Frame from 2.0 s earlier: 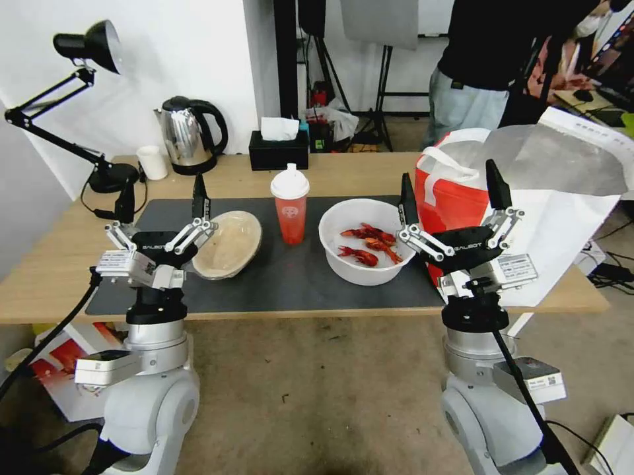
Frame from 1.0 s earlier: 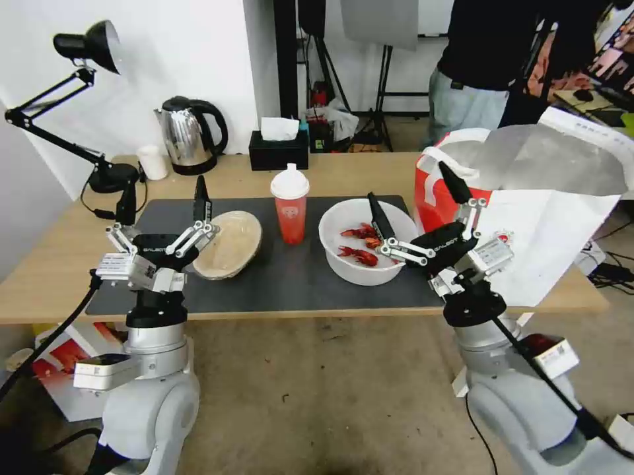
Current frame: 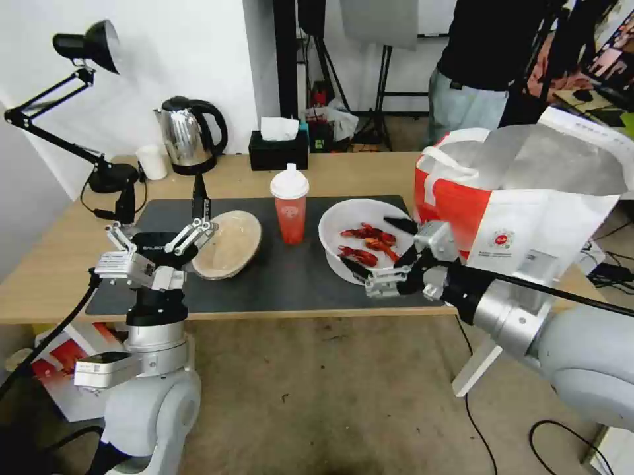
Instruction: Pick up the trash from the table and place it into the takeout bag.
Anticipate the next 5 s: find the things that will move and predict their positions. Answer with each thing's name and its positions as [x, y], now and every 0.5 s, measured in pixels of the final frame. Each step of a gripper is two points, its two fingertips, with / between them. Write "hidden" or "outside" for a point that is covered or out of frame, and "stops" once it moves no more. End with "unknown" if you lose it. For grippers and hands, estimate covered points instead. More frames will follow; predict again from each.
robot's left gripper: [134, 181]/[199, 177] [134, 187]/[200, 181] [129, 188]/[196, 181] [135, 187]/[201, 180] [135, 184]/[200, 178] [119, 185]/[186, 177] stops
robot's right gripper: [383, 221]/[342, 258] [374, 251]/[338, 285] [363, 223]/[326, 250] [355, 233]/[319, 258] [347, 238]/[311, 262] [334, 229]/[298, 252] [332, 229]/[297, 251] [332, 232]/[297, 253] [330, 229]/[295, 250] [329, 231]/[293, 251] [330, 236]/[295, 254]

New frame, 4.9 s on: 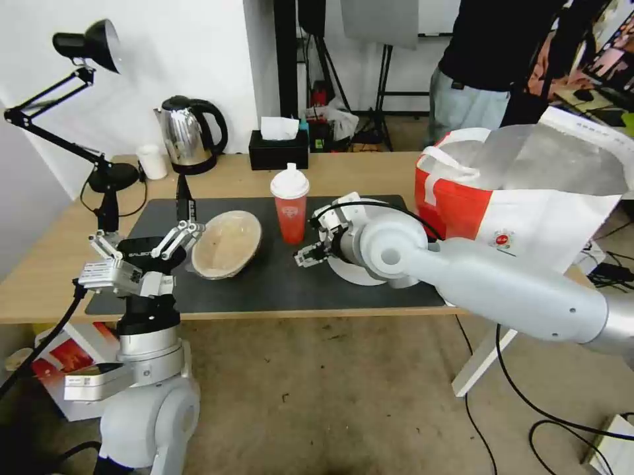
white bowl with crayfish: [368, 241] [369, 241] [362, 237] [354, 233] [356, 225] [375, 210] [376, 175] [362, 137] [333, 103] [334, 66] [375, 50]
robot's right gripper: [330, 235]/[294, 254] [330, 239]/[294, 257] [326, 246]/[299, 261] [318, 255]/[310, 260] [314, 252]/[314, 252] [328, 227]/[327, 227] [339, 182]/[339, 182] [311, 154]/[310, 154] [278, 127]/[278, 127] [268, 81]/[268, 81] [309, 47]/[308, 48]

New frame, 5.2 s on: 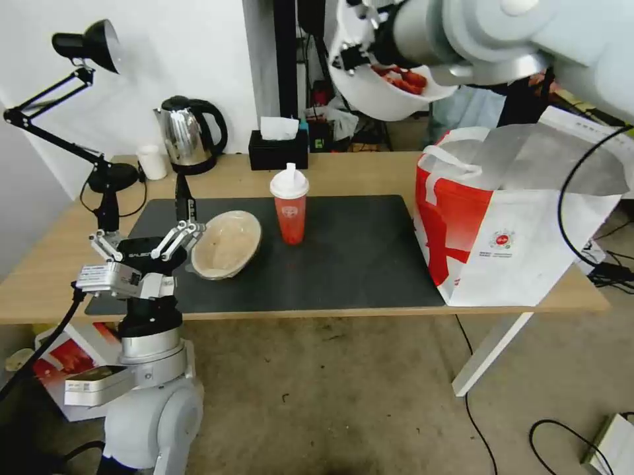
white bowl with crayfish: [396, 49] [449, 56] [484, 62] [496, 85] [500, 118] [507, 143] [514, 159] [520, 175] [525, 188] hidden hidden
robot's left gripper: [114, 186]/[181, 176] [120, 185]/[186, 176] [132, 187]/[195, 179] [137, 189]/[200, 182] [139, 192]/[202, 185] [148, 195]/[210, 189] [152, 196]/[214, 190] [170, 195]/[231, 191] [174, 195]/[233, 191] [176, 196]/[235, 192] [170, 193]/[231, 189]
robot's right gripper: [330, 59]/[330, 59] [395, 69]/[395, 69] [429, 53]/[429, 53] [445, 83]/[445, 83] [451, 106]/[451, 106] [462, 133]/[461, 133] [469, 139]/[469, 139] [496, 149]/[496, 149] [500, 147]/[486, 142] [515, 144]/[479, 130] [518, 133]/[476, 118]

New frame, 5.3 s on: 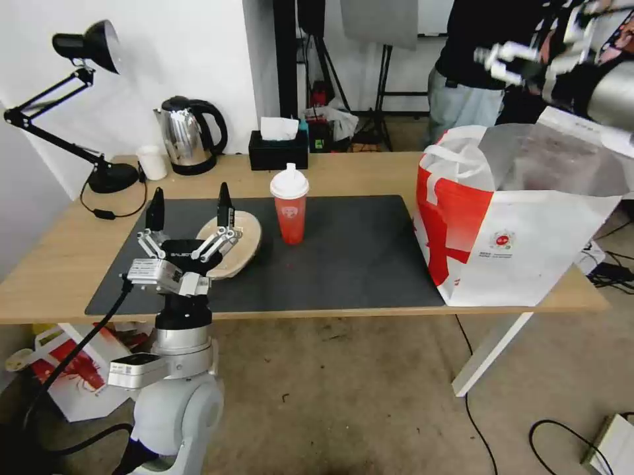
robot's left gripper: [163, 190]/[224, 186] [150, 187]/[214, 182] [140, 188]/[204, 181] [126, 192]/[192, 184] [127, 194]/[193, 185] [134, 195]/[199, 187] stops
robot's right gripper: [500, 60]/[464, 43] outside [361, 28]/[324, 18] [309, 132]/[264, 142] [343, 175]/[298, 197] [347, 212]/[305, 238] [352, 217]/[310, 242] [354, 217]/[314, 235] [348, 215]/[310, 232] [336, 201]/[299, 215] [318, 202]/[282, 216]

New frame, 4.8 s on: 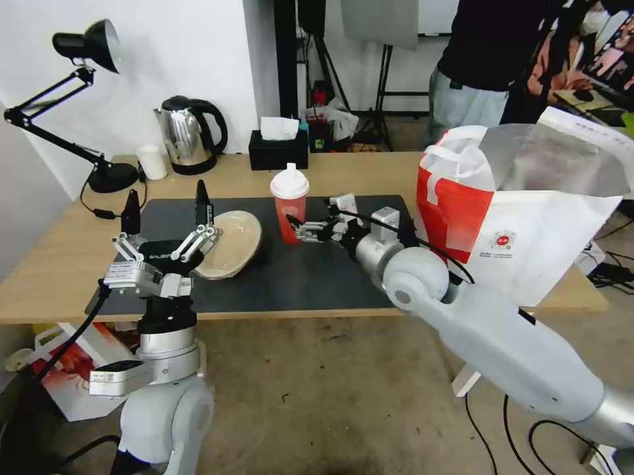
red cup with white lid: [290, 205] [290, 205] [290, 205] [292, 203] [293, 200] [304, 147] [335, 65] [398, 11] [473, 32] [527, 62] [540, 85]
robot's left gripper: [137, 192]/[201, 183] [136, 194]/[199, 185] [135, 194]/[198, 185] [138, 193]/[201, 184] [137, 192]/[200, 184] [140, 191]/[202, 183] [141, 191]/[203, 182] [141, 186]/[204, 178] [157, 185]/[217, 178] [163, 184]/[222, 178] [170, 185]/[228, 180]
robot's right gripper: [324, 200]/[288, 214] [311, 199]/[276, 213] [304, 191]/[272, 202] [296, 195]/[277, 201] [292, 190]/[286, 192] [301, 146]/[295, 148] [334, 33]/[327, 35] outside [485, 2]/[475, 4] [528, 52]/[519, 55] [543, 73]/[534, 76]

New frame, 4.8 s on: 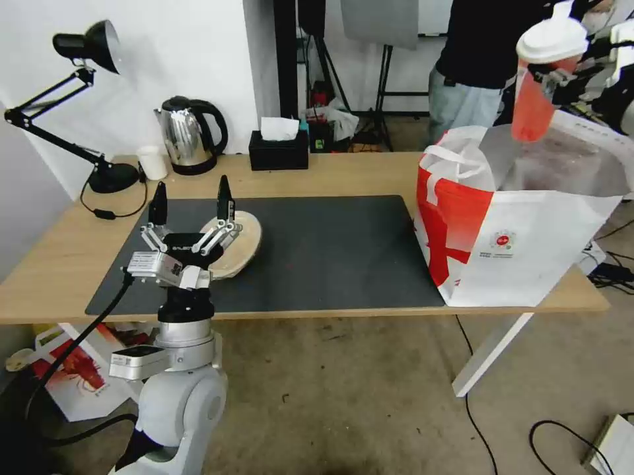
red cup with white lid: [543, 75] [536, 101] [527, 119] hidden hidden hidden hidden hidden hidden hidden hidden
robot's left gripper: [166, 185]/[224, 179] [169, 188]/[227, 182] [166, 188]/[225, 183] [164, 186]/[222, 180] [164, 186]/[223, 179] [160, 185]/[219, 178] [156, 185]/[216, 178] [146, 188]/[207, 181] [134, 192]/[197, 183] [128, 198]/[192, 188] [126, 201]/[189, 189]
robot's right gripper: [543, 61]/[533, 64] [535, 89]/[527, 91] [526, 107]/[518, 109] [524, 129]/[495, 140] [567, 136]/[505, 163] [565, 130]/[503, 157] [544, 79]/[481, 95] [523, 27]/[464, 35] [459, 26]/[413, 21] [380, 94]/[333, 102] [357, 138]/[308, 155]

